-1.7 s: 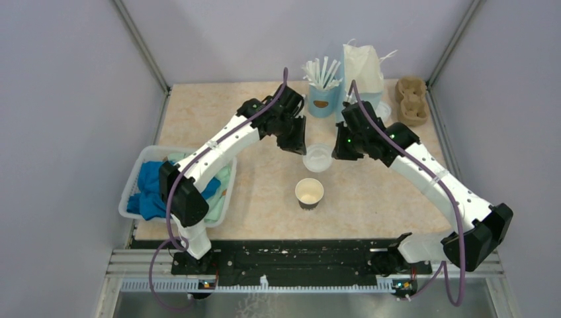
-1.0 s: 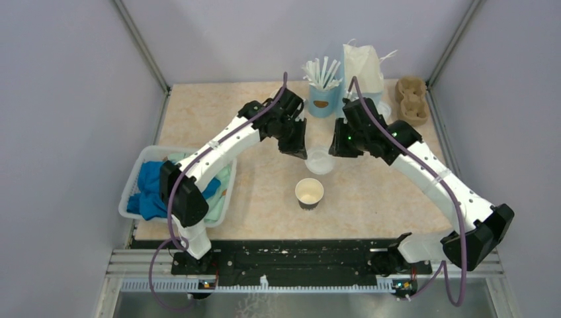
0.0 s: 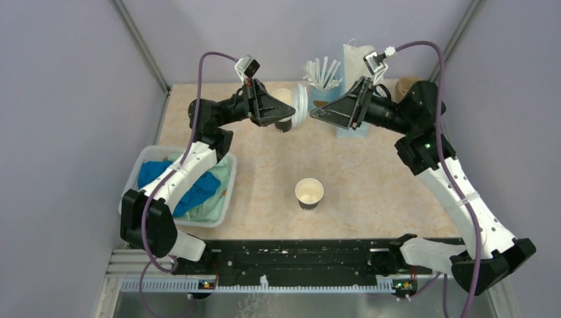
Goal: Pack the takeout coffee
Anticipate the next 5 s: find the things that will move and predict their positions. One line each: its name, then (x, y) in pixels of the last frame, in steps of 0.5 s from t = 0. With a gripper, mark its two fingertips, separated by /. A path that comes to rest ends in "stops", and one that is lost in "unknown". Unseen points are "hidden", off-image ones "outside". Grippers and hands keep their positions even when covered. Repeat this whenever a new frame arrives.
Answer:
white plastic lid: (300, 105) (298, 106) (297, 106) (295, 106) (295, 107) (295, 107) (296, 112) (307, 162) (310, 185) (309, 191) (309, 191)
robot's left gripper: (294, 109)/(294, 109) (293, 110)/(293, 110) (293, 110)/(293, 110) (293, 111)/(293, 111) (293, 112)/(293, 112) (293, 112)/(293, 112) (295, 120)/(290, 114) (262, 145)/(273, 135) (253, 176)/(268, 168) (251, 179)/(266, 172) (250, 179)/(266, 173)
robot's right gripper: (311, 111)/(313, 110) (304, 108)/(301, 106) (299, 107)/(295, 106) (299, 106)/(296, 105) (298, 106)/(295, 106) (297, 107)/(295, 106) (296, 107)/(295, 108) (308, 159)/(327, 157) (304, 192)/(324, 182) stops

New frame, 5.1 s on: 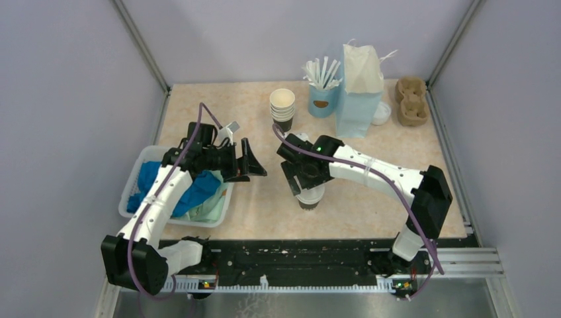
robot's left gripper: (250, 179)/(266, 173) (251, 178)/(266, 173) (258, 181)/(273, 175) (291, 189)/(301, 184) (295, 192)/(302, 189) (295, 192)/(301, 189) (295, 192)/(301, 189) (296, 192)/(302, 190) (296, 193)/(303, 190) stops
robot's right gripper: (299, 190)/(321, 181) (299, 193)/(321, 183) (296, 188)/(322, 178) (321, 180)/(336, 183) (318, 186)/(326, 188) (322, 181)/(331, 187) (326, 188)/(331, 193) (324, 191)/(328, 194) (324, 188)/(332, 192) (317, 193)/(327, 198) (318, 190)/(327, 195)

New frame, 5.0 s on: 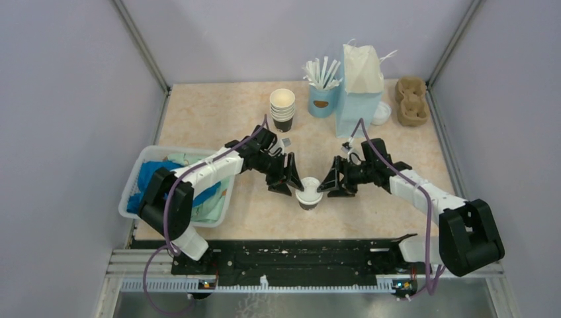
robot's left gripper: (292, 194)/(304, 189) (295, 181)/(304, 177) (292, 188)/(300, 185) (292, 191)/(302, 186) (291, 199)/(299, 194) (292, 193)/(301, 189) (287, 194)/(300, 189) (293, 193)/(301, 190) (291, 189)/(305, 183) (291, 195)/(300, 191) (270, 174)/(289, 170)
robot's right gripper: (317, 190)/(327, 195) (315, 190)/(325, 196) (314, 187)/(327, 193) (312, 197)/(324, 203) (316, 193)/(328, 199) (315, 195)/(328, 201) (314, 185)/(331, 189) (315, 199)/(328, 204) (316, 187)/(331, 192) (318, 198)/(330, 205) (301, 192)/(324, 184)

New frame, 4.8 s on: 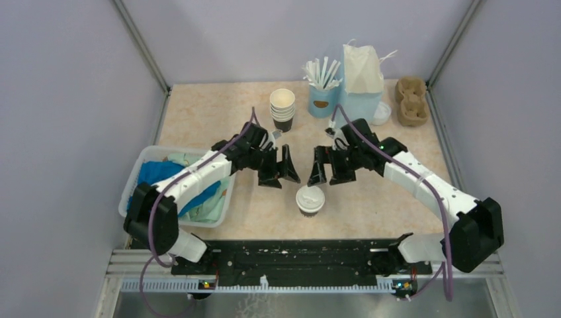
white plastic lid: (309, 198) (310, 198) (310, 199) (311, 199) (334, 187) (414, 173) (429, 173) hidden hidden hidden hidden
black paper coffee cup: (309, 201) (309, 201) (309, 201) (310, 201) (333, 190) (412, 178) (426, 178) (431, 178) stops
robot's left gripper: (282, 186)/(299, 181) (255, 186)/(275, 180) (253, 189)/(273, 183) (253, 189)/(273, 183) (254, 189)/(274, 183) (257, 181)/(278, 176) (258, 176)/(279, 172) (261, 153)/(283, 150) (259, 93)/(271, 92) (267, 98)/(274, 97) (268, 97)/(276, 97)
robot's right gripper: (309, 184)/(330, 183) (302, 206)/(325, 192) (302, 204)/(324, 191) (302, 204)/(322, 191) (311, 197)/(332, 188) (405, 168)/(429, 177) (415, 171)/(442, 184) (399, 152)/(428, 163) (350, 160)/(376, 164) stops

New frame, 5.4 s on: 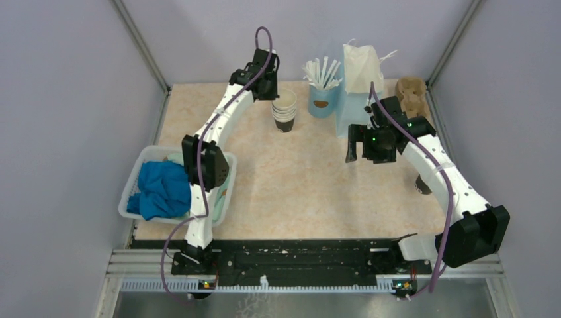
stack of paper cups: (284, 109) (283, 111) (280, 108) (278, 107) (276, 114) (274, 114) (276, 114) (280, 122) (281, 129) stops
robot's left gripper: (272, 98)/(272, 98) (273, 94)/(273, 94) (264, 92)/(264, 92) (266, 95)/(266, 95) (265, 99)/(265, 99) (264, 98)/(264, 98) (261, 106)/(261, 106) (269, 116)/(269, 116) stops
robot's right gripper: (347, 160)/(373, 161) (347, 160)/(373, 161) (347, 160)/(373, 161) (347, 160)/(372, 161) (346, 162)/(370, 163) (344, 161)/(369, 162) (343, 162)/(367, 164) (313, 143)/(327, 151) (290, 127)/(302, 137) (290, 122)/(301, 132) (292, 123)/(301, 131)

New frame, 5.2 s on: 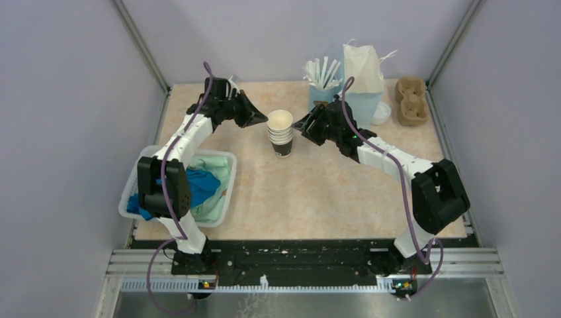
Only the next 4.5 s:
stack of paper cups: (280, 133) (276, 131) (276, 140) (286, 149) (284, 147) (277, 138) (279, 144) (285, 147) (291, 156) (296, 161)
robot's left gripper: (267, 118)/(267, 118) (269, 117)/(269, 117) (270, 120)/(270, 120) (266, 127)/(276, 122) (279, 162)/(286, 160) (259, 153)/(279, 147) (252, 148)/(269, 143) (256, 154)/(271, 148) (258, 151)/(275, 144) (261, 161)/(276, 153)
robot's right gripper: (293, 126)/(301, 133) (291, 130)/(300, 136) (285, 136)/(298, 141) (292, 113)/(307, 112) (296, 138)/(306, 139) (291, 128)/(306, 129) (281, 122)/(294, 124) (290, 130)/(292, 130) (285, 138)/(285, 138) (282, 155)/(294, 150)

